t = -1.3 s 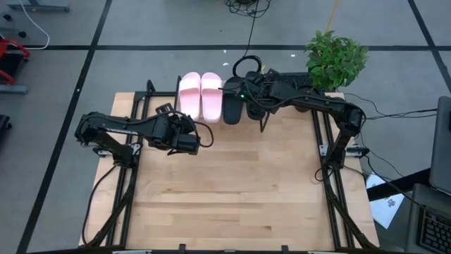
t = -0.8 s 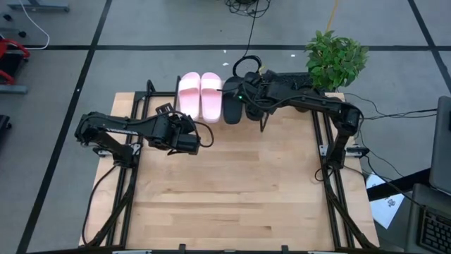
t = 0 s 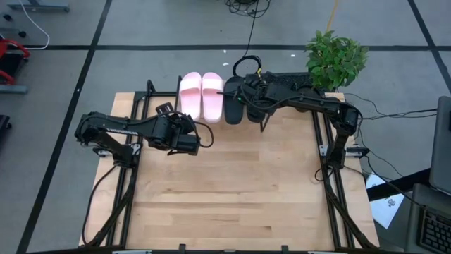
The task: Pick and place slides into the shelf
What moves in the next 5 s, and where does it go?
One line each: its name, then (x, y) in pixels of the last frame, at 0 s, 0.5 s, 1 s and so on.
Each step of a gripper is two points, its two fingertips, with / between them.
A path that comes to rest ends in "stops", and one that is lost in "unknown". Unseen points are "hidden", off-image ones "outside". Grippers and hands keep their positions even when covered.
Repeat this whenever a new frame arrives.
robot's right gripper: (263, 88)/(263, 88) (260, 91)/(260, 91) (260, 93)/(261, 92) (260, 93)/(261, 92) (260, 90)/(261, 90) (259, 92)/(259, 92) stops

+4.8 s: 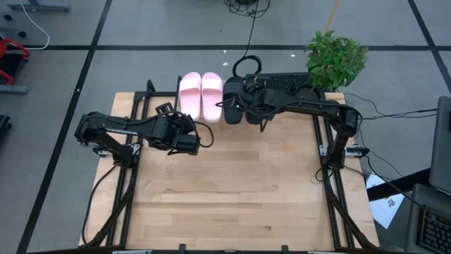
robot's left gripper: (179, 118)/(181, 122) (179, 118)/(181, 122) (162, 122)/(165, 126) (146, 120)/(148, 124) (163, 143)/(164, 147) (168, 151)/(170, 153) (169, 138)/(172, 141) (170, 129)/(172, 132) (176, 129)/(178, 132) stops
robot's right gripper: (258, 96)/(259, 90) (262, 92)/(264, 86) (275, 94)/(280, 87) (307, 101)/(313, 96) (296, 125)/(300, 120) (295, 130)/(298, 125) (295, 127)/(299, 124) (300, 122)/(304, 118) (290, 127)/(294, 124) (298, 120)/(303, 118) (299, 120)/(304, 117)

